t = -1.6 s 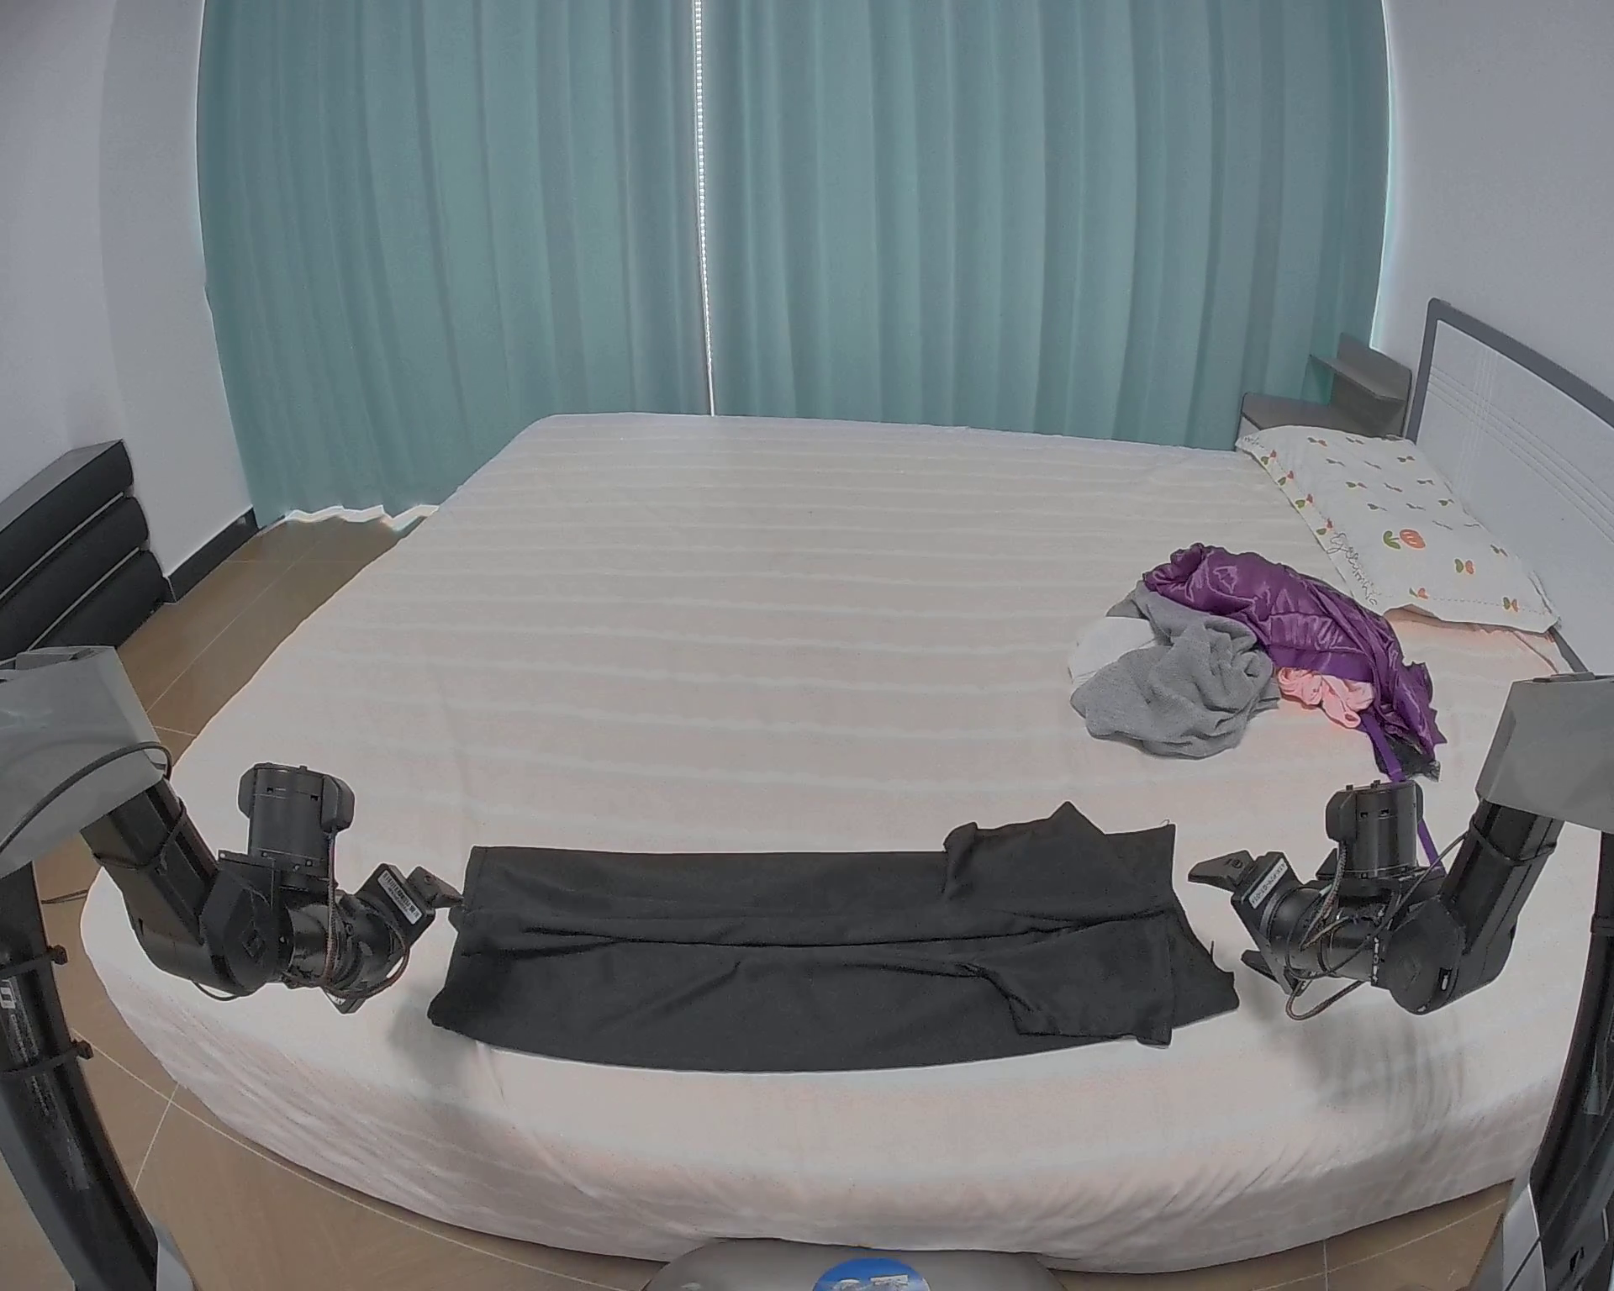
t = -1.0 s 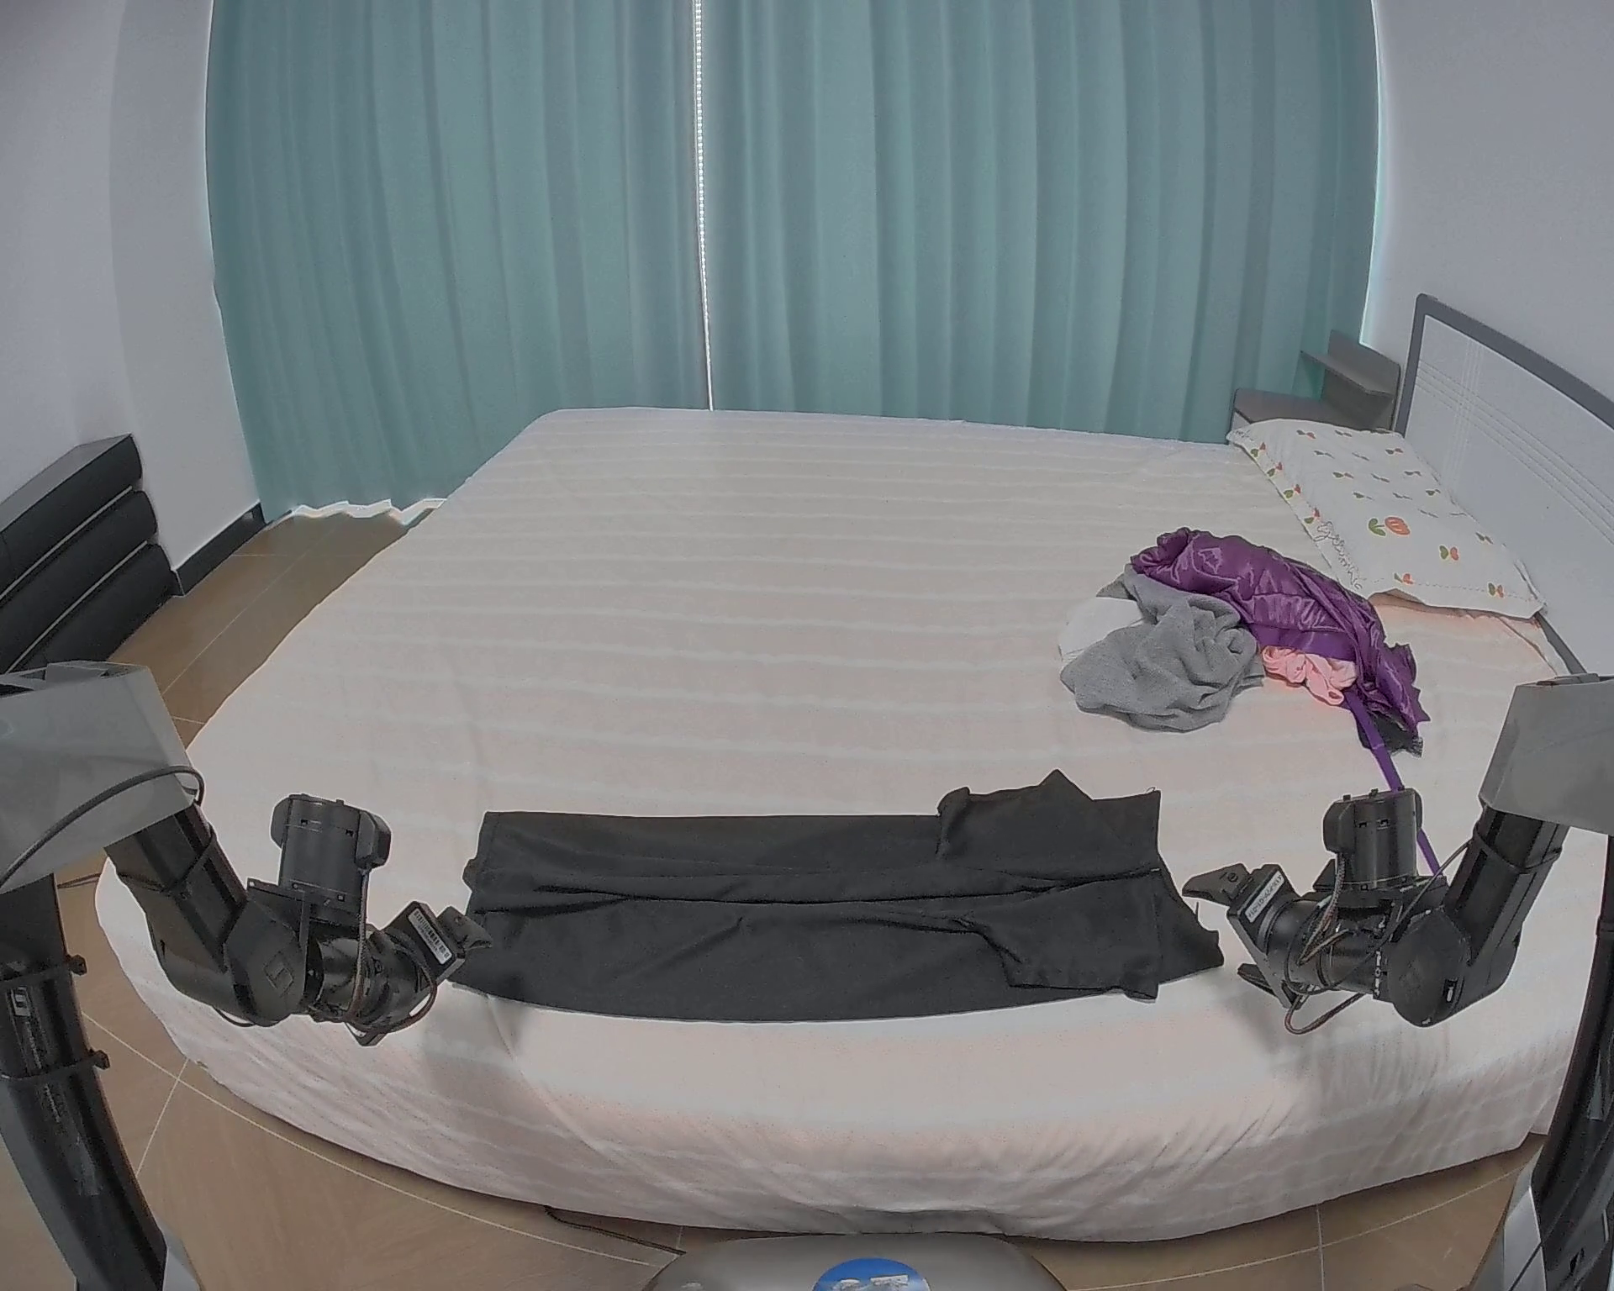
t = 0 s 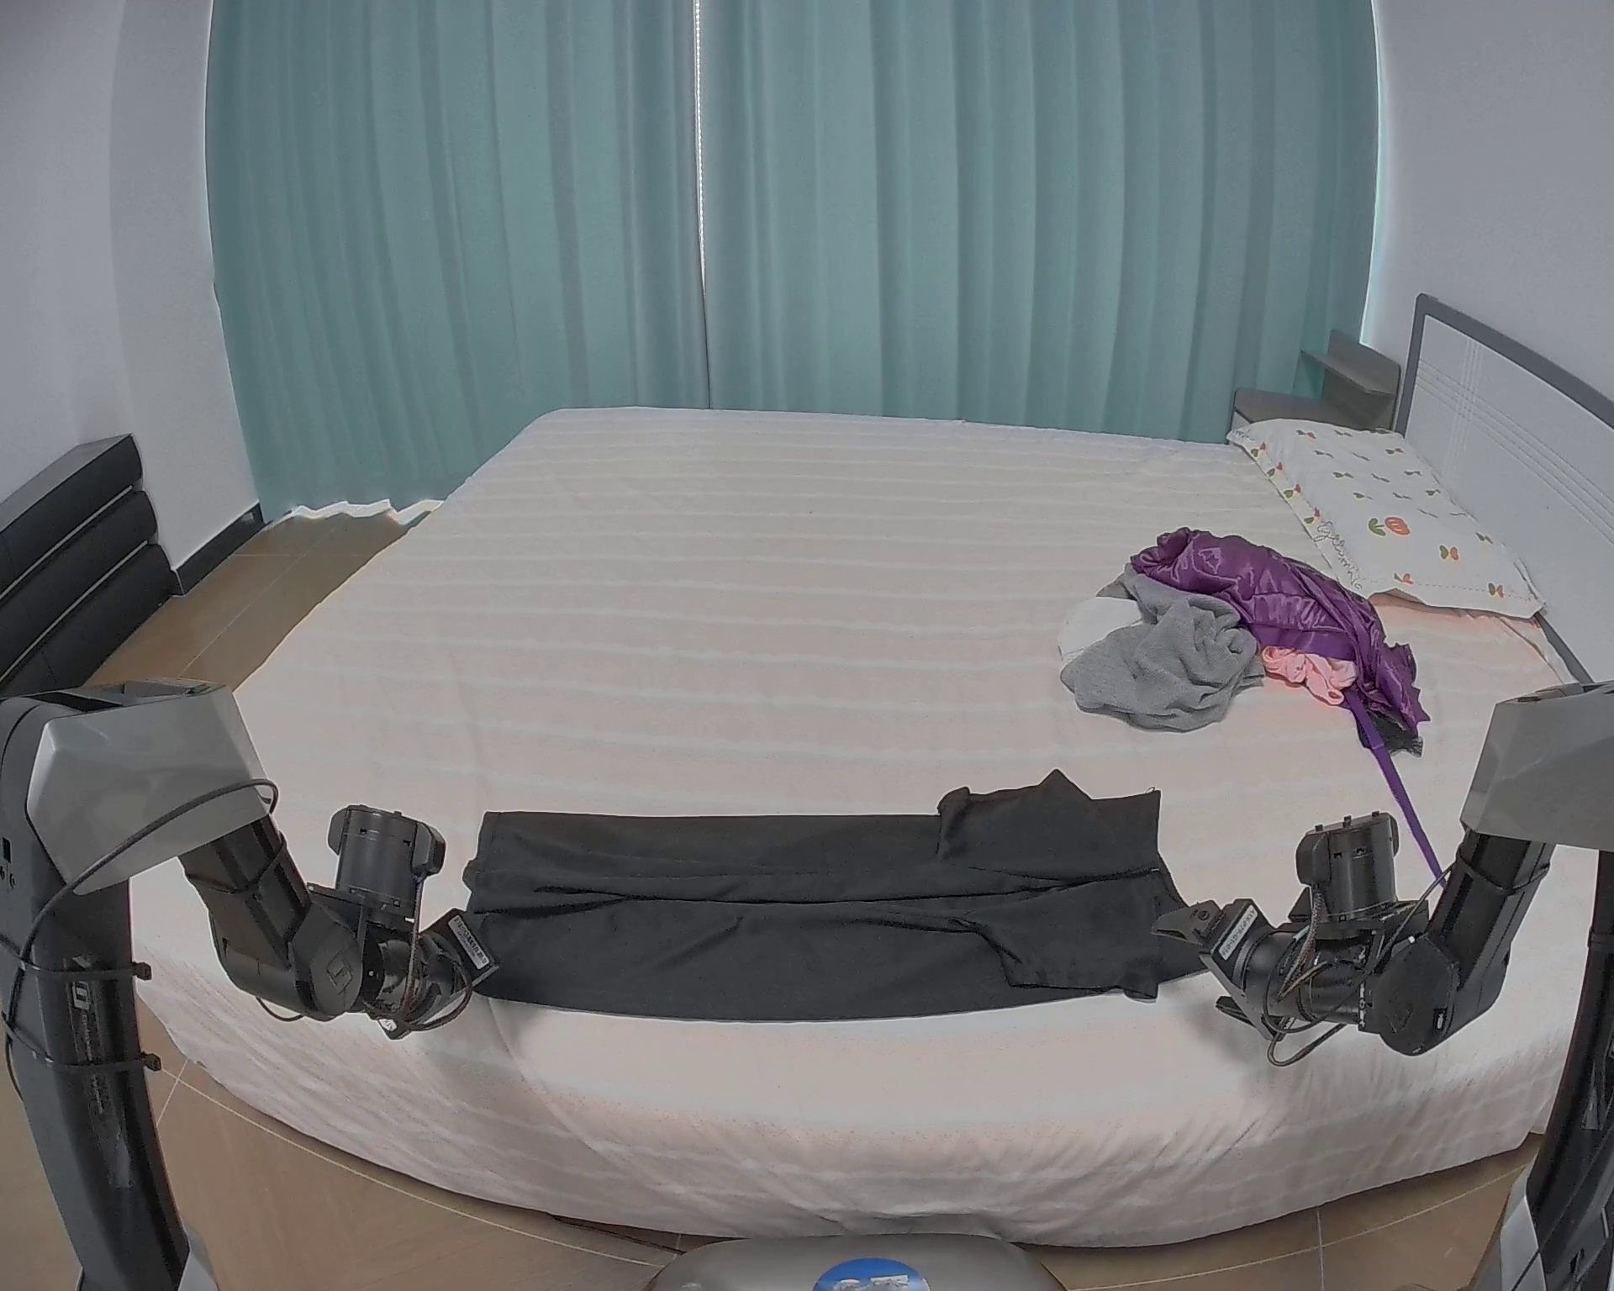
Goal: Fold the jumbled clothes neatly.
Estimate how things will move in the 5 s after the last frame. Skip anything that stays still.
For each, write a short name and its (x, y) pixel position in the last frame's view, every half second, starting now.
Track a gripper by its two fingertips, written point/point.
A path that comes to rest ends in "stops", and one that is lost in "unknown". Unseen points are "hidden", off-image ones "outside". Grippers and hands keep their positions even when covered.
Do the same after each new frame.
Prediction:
black T-shirt: (827, 910) (827, 910) (827, 910) (828, 904) (831, 916) (835, 936) (837, 946) (837, 949) (837, 966) (837, 980) (837, 995)
robot's left gripper: (462, 976)/(466, 973) (454, 965)/(459, 961) (454, 963)/(459, 960) (447, 959)/(451, 955) (431, 959)/(436, 955) (428, 995)/(434, 991) (397, 1005)/(479, 942) (394, 954)/(464, 874) (392, 943)/(456, 857) (422, 990)/(500, 922) (455, 954)/(488, 926)
robot's right gripper: (1162, 928)/(1222, 1001) (1145, 932)/(1209, 1000) (1136, 936)/(1182, 971) (1172, 935)/(1176, 939) (1195, 963)/(1199, 967) (1193, 1003)/(1197, 1007) (1182, 931)/(1252, 991) (1217, 884)/(1282, 951) (1205, 898)/(1268, 964) (1177, 911)/(1239, 973) (1164, 920)/(1228, 977)

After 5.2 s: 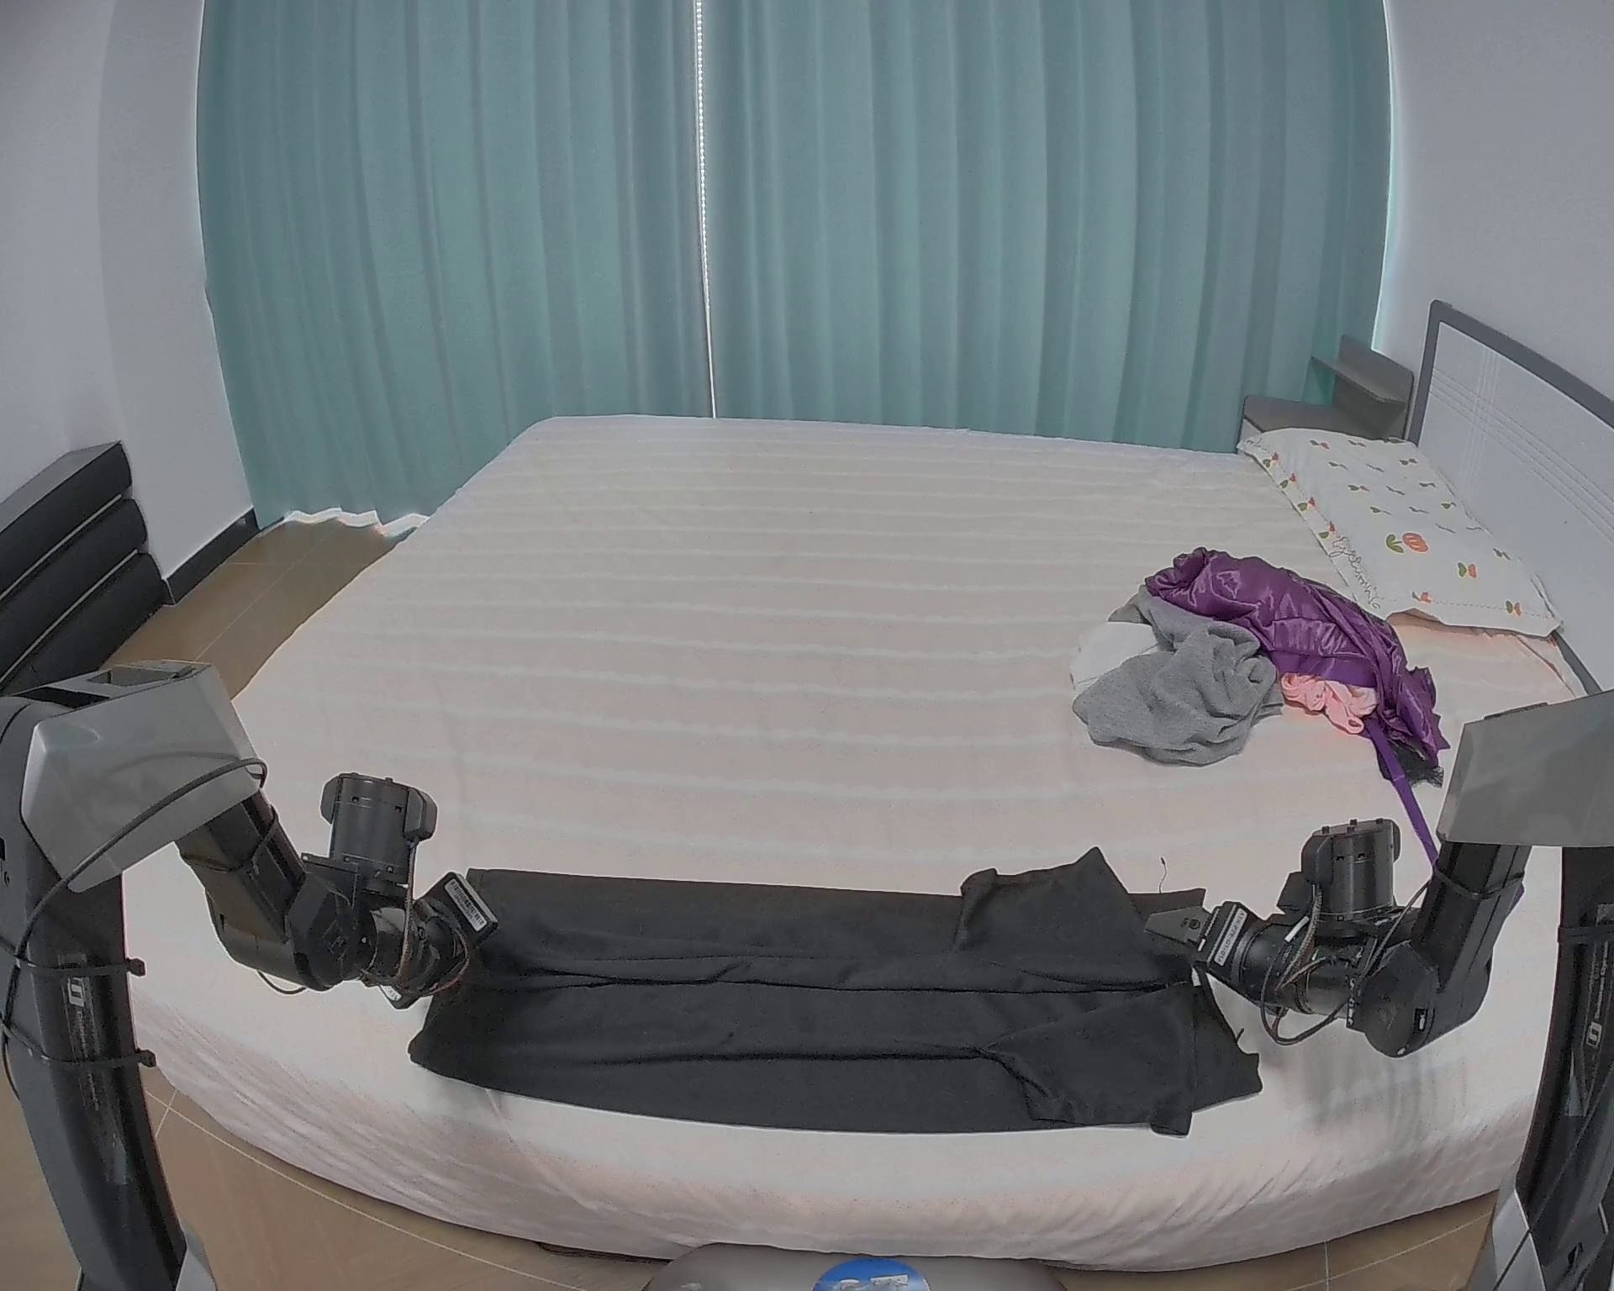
robot's left gripper: (465, 942)/(469, 938) (447, 931)/(450, 927) (449, 934)/(453, 930) (451, 934)/(455, 930) (445, 855)/(449, 850) (441, 873)/(444, 868) (439, 925)/(443, 921) (411, 972)/(473, 915) (423, 894)/(492, 825) (441, 907)/(514, 847) (461, 890)/(491, 865)
robot's right gripper: (1152, 925)/(1221, 972) (1131, 929)/(1200, 964) (1168, 955)/(1172, 956) (1190, 956)/(1193, 957) (1195, 860)/(1198, 863) (1204, 870)/(1208, 873) (1204, 915)/(1208, 917) (1177, 934)/(1223, 966) (1187, 880)/(1240, 941) (1179, 882)/(1229, 945) (1175, 886)/(1226, 949)

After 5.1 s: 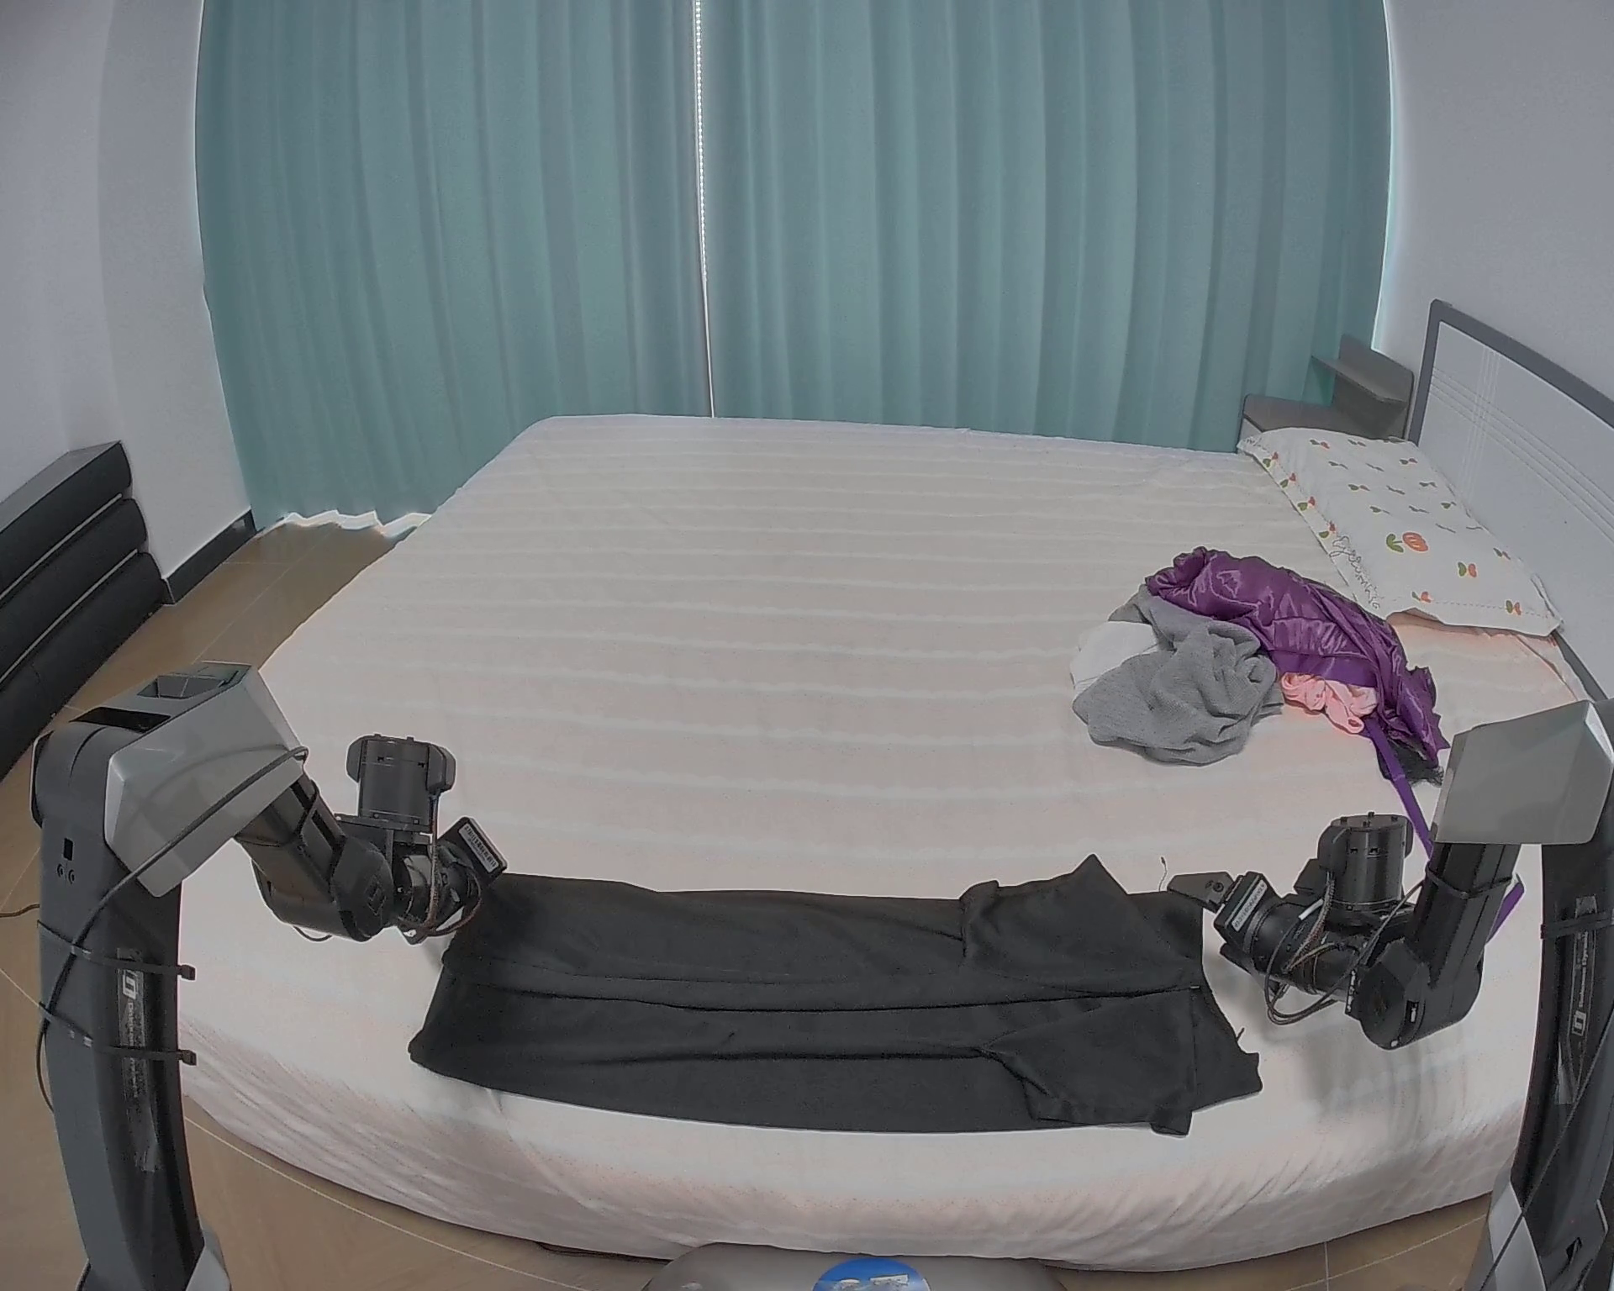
black T-shirt: (837, 1003) (837, 1003) (837, 1003) (837, 1003) (837, 1001) (837, 998) (837, 971) (837, 959) stops
robot's left gripper: (467, 879)/(475, 872) (448, 873)/(452, 869) (450, 876)/(454, 873) (451, 878)/(455, 875) (432, 896)/(475, 856) (405, 923)/(473, 852) (426, 929)/(503, 868) (442, 921)/(526, 880) (458, 926)/(528, 894) (487, 915)/(493, 911) (479, 903)/(485, 899)
robot's right gripper: (1175, 886)/(1226, 948) (1162, 864)/(1214, 926) (1159, 856)/(1211, 907) (1192, 872)/(1196, 876) (1185, 862)/(1208, 886) (1180, 844)/(1228, 913) stops

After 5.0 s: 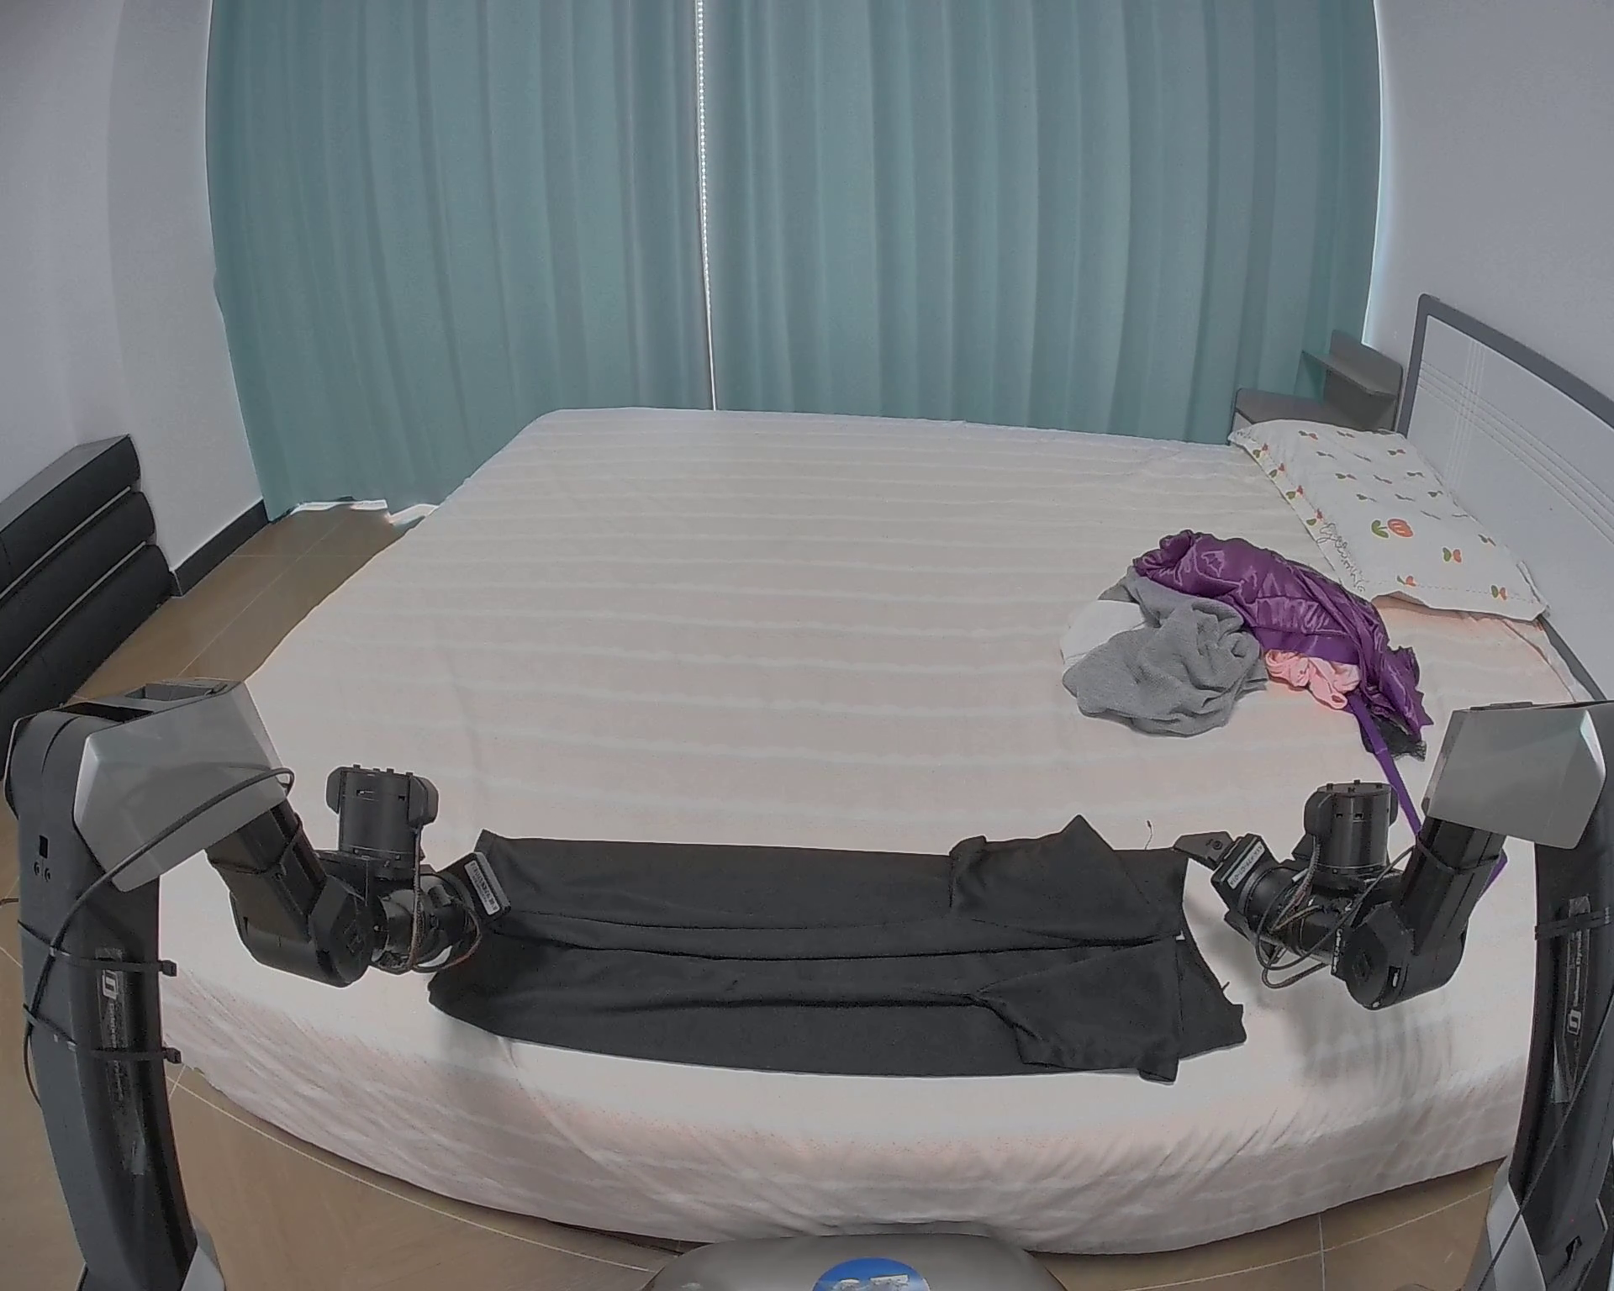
black T-shirt: (837, 958) (837, 958) (830, 958) (778, 958) (769, 938) (767, 928) (736, 933) (671, 935) (605, 943) (601, 956) (600, 958)
robot's left gripper: (479, 903)/(485, 899) (477, 894)/(483, 891) (485, 885)/(491, 882) (480, 885)/(486, 881) (480, 879)/(486, 875) (490, 861)/(496, 857) (515, 826)/(522, 822) (563, 802)/(571, 798) (644, 812)/(652, 809) (638, 870)/(738, 829) (542, 895)/(643, 835)

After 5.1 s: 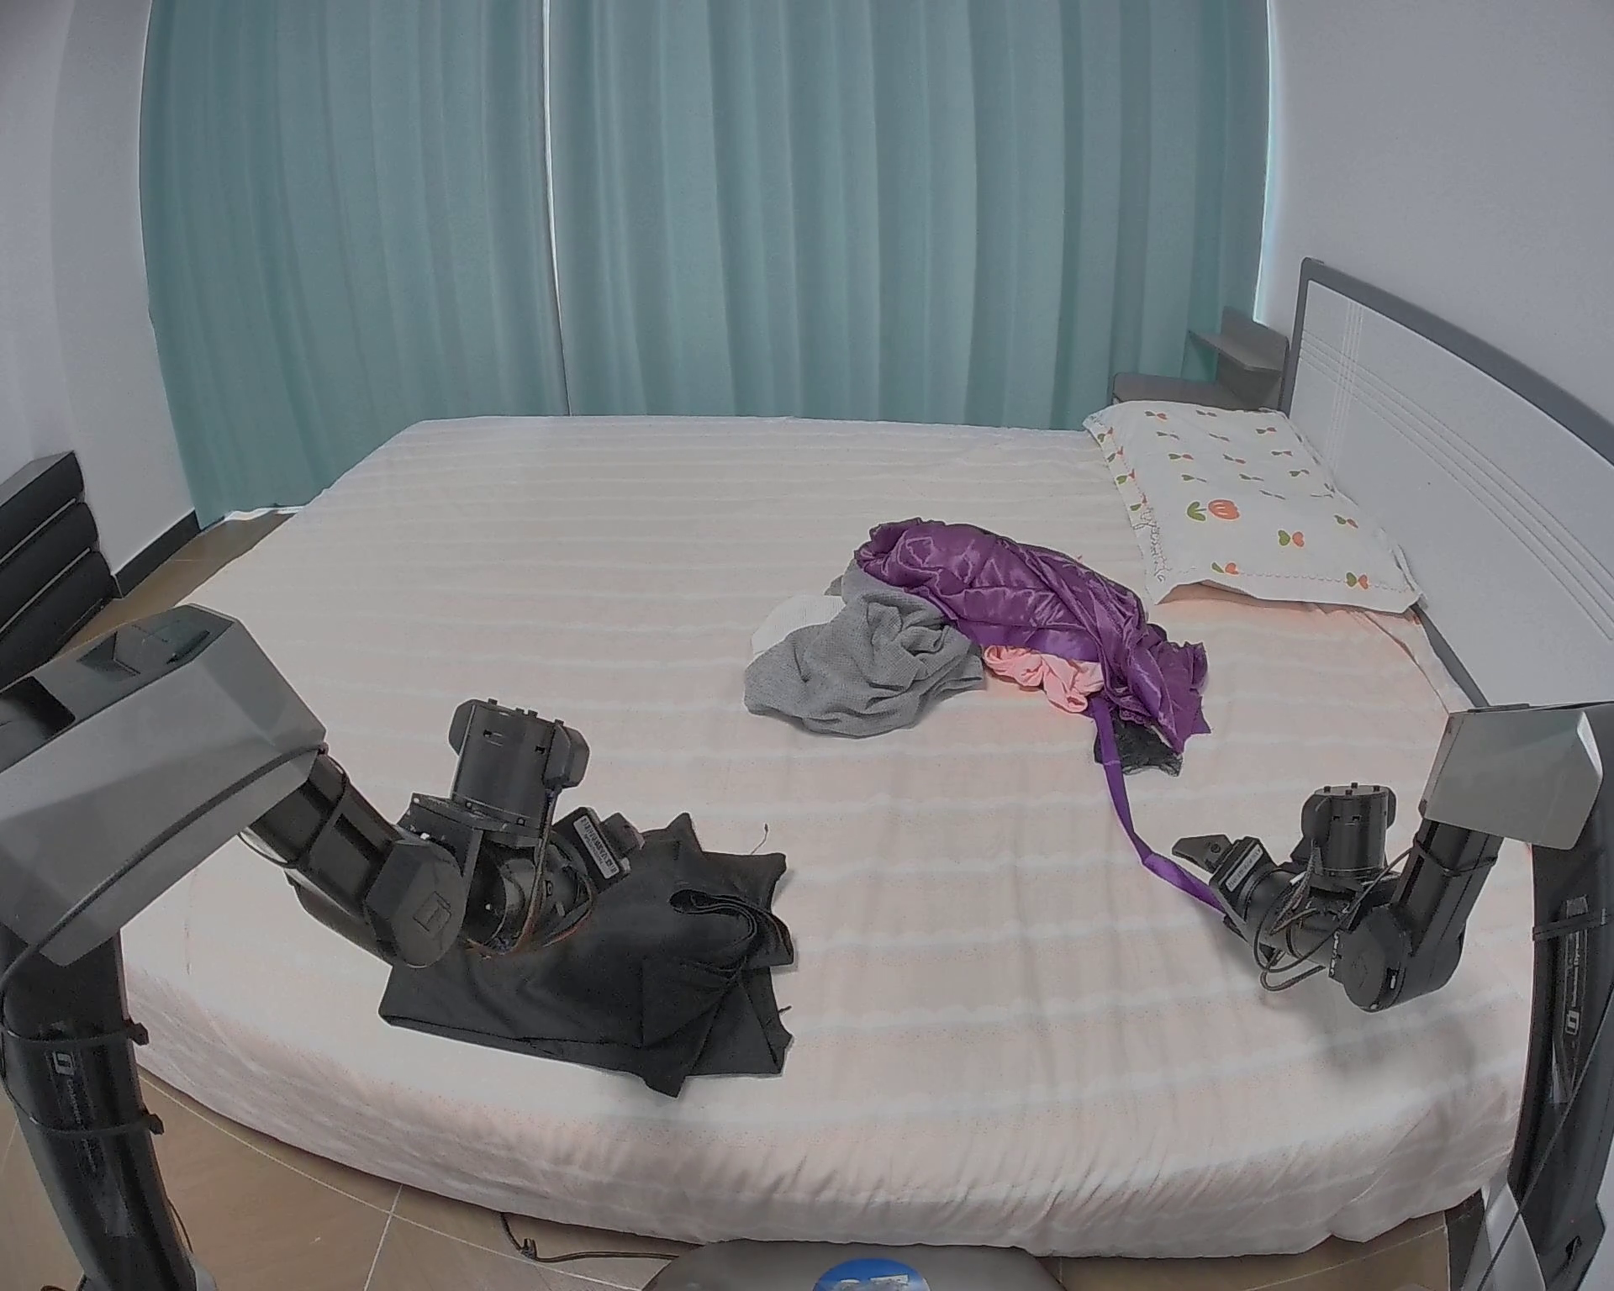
black T-shirt: (600, 958) (664, 958) (728, 958) (800, 958) (887, 958) (893, 966) stops
robot's left gripper: (531, 902)/(631, 839) (519, 914)/(612, 844) (504, 927)/(592, 854) (504, 932)/(589, 857) (508, 954)/(594, 880) (510, 973)/(596, 901) stops
robot's right gripper: (1180, 850)/(1229, 919) (1181, 850)/(1230, 919) (1180, 848)/(1229, 917) (1144, 853)/(1201, 919) (982, 935)/(1073, 978) (930, 1002)/(1033, 1025) (999, 1004)/(1030, 1007) (1060, 992)/(1066, 992) (1091, 1003)/(1103, 1005) (1039, 912)/(1142, 944) (925, 893)/(1021, 946)

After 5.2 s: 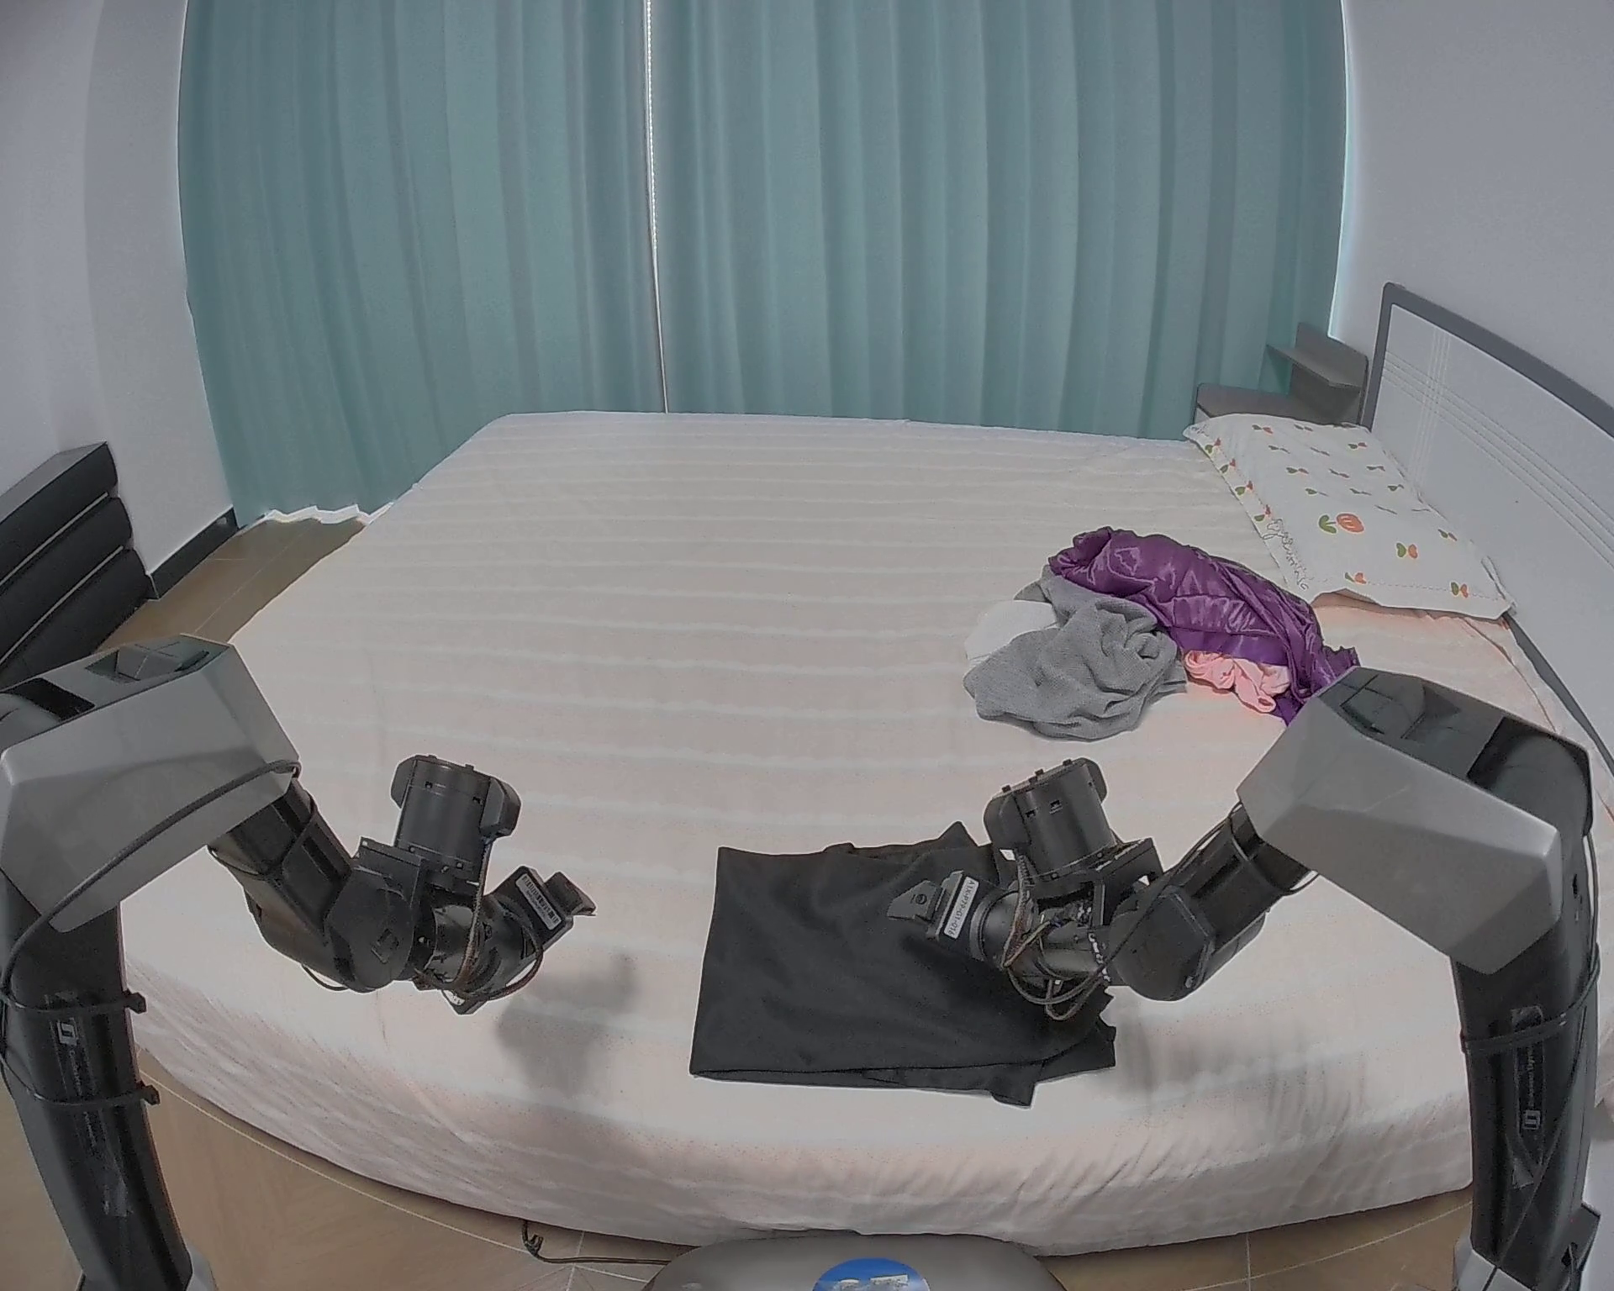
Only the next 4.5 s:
robot's left gripper: (502, 977)/(586, 905) (503, 982)/(587, 910) (503, 982)/(587, 910) (519, 957)/(602, 884) (608, 878)/(695, 812) (690, 875)/(781, 818) (734, 852)/(740, 849) (710, 852)/(715, 848) (659, 875)/(743, 807) (590, 917)/(667, 831)
robot's right gripper: (908, 906)/(1004, 953) (1021, 819)/(1107, 863) (1027, 817)/(1105, 854) (1093, 839)/(1098, 841) (1089, 841)/(1094, 844) (1079, 843)/(1083, 846) (1082, 842)/(1086, 845) (1078, 830)/(1083, 834) (1046, 835)/(1127, 882) (1049, 927)/(1134, 967)

